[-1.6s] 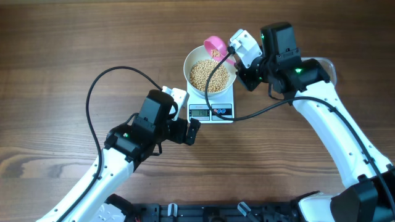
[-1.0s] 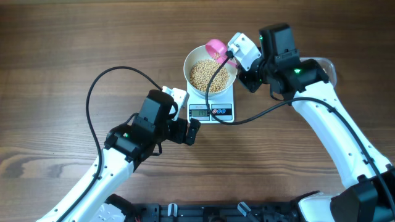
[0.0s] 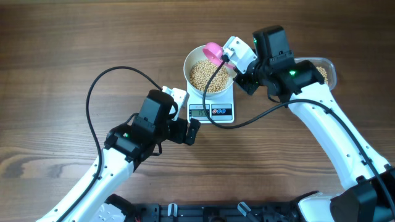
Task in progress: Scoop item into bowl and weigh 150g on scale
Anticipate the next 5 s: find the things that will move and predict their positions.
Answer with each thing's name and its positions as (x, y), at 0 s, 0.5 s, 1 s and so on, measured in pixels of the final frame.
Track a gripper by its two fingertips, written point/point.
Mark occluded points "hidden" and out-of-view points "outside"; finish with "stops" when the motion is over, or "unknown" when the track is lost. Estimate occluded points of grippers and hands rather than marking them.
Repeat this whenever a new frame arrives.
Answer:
pink plastic scoop: (216, 54) (253, 51) (291, 47) (320, 45) hidden hidden hidden hidden (209, 45) (209, 49) (211, 56)
robot's right gripper: (237, 68)/(237, 68) (235, 62)/(235, 62) (280, 45)/(280, 45) (326, 74)/(326, 74) (334, 76)/(334, 76) (329, 76)/(329, 75) (310, 71)/(311, 70) (273, 45)/(273, 44) (233, 61)/(233, 61) (230, 64)/(230, 64) (228, 72)/(228, 72)

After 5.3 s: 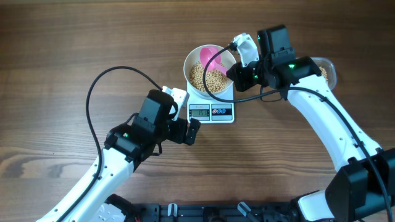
pink plastic scoop: (212, 60) (210, 62) (209, 62) (228, 41) (281, 66) (307, 71) (313, 72) (315, 72) (315, 73) (316, 72) (317, 62)
robot's right gripper: (229, 73)/(229, 73) (228, 75)/(228, 75) (228, 74)/(228, 74) (250, 58)/(250, 58) (298, 85)/(298, 86) (316, 85)/(316, 85) (315, 85)/(315, 85) (316, 87)/(316, 87) (316, 87)/(316, 87) (316, 87)/(316, 87) (323, 71)/(323, 71)

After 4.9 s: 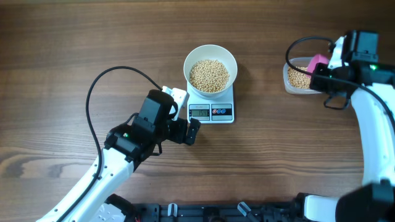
pink plastic scoop: (318, 67) (310, 44) (305, 34) (301, 29) (259, 25) (224, 45) (222, 51) (221, 64) (215, 71) (217, 68) (216, 60)
robot's right gripper: (319, 80)/(319, 80) (314, 58)/(315, 58) (313, 58)/(313, 58) (312, 58)/(312, 58) (277, 41)/(278, 40) (239, 66)/(239, 66) (237, 68)/(237, 68) (236, 77)/(236, 76) (228, 85)/(229, 85) (227, 81)/(228, 81) (231, 73)/(232, 73)

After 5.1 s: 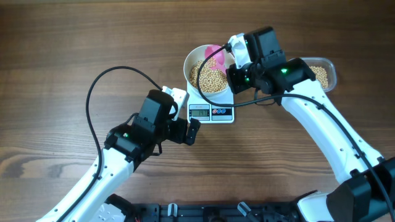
pink plastic scoop: (216, 59) (216, 58) (216, 58) (220, 56) (240, 46) (259, 35) (271, 28) (254, 31) (237, 34) (222, 38) (219, 41)
robot's right gripper: (229, 74)/(229, 74) (231, 73)/(231, 73) (230, 73)/(230, 73) (230, 73)/(230, 73) (247, 64)/(247, 64) (282, 52)/(282, 52) (287, 47)/(287, 48) (289, 40)/(289, 40) (262, 51)/(262, 51) (241, 58)/(241, 58) (238, 59)/(238, 59)

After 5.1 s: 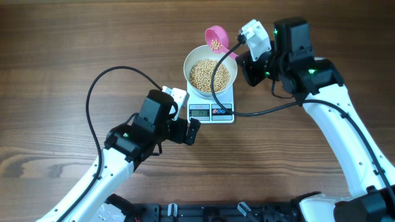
pink plastic scoop: (219, 42) (218, 44) (220, 42) (225, 39) (244, 29) (258, 21) (271, 13) (272, 11) (231, 27) (215, 43) (217, 48)
robot's right gripper: (239, 59)/(239, 59) (238, 60)/(239, 60) (239, 59)/(239, 59) (237, 59)/(238, 59) (268, 48)/(268, 48) (286, 38)/(286, 38) (287, 35)/(287, 35) (286, 34)/(286, 34) (246, 50)/(247, 50) (235, 60)/(235, 59) (238, 65)/(238, 65)

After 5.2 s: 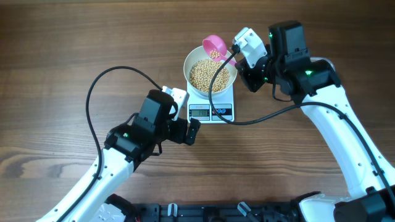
pink plastic scoop: (217, 50) (216, 50) (211, 51) (209, 49) (216, 40) (237, 28) (283, 30) (317, 42) (296, 31) (275, 20) (262, 13)
robot's right gripper: (238, 65)/(238, 65) (238, 65)/(238, 65) (235, 65)/(236, 65) (231, 60)/(231, 60) (231, 60)/(231, 60) (255, 46)/(255, 46) (306, 42)/(306, 42) (338, 73)/(338, 73) (325, 74)/(326, 74) (295, 64)/(296, 64) (274, 30)/(274, 30)

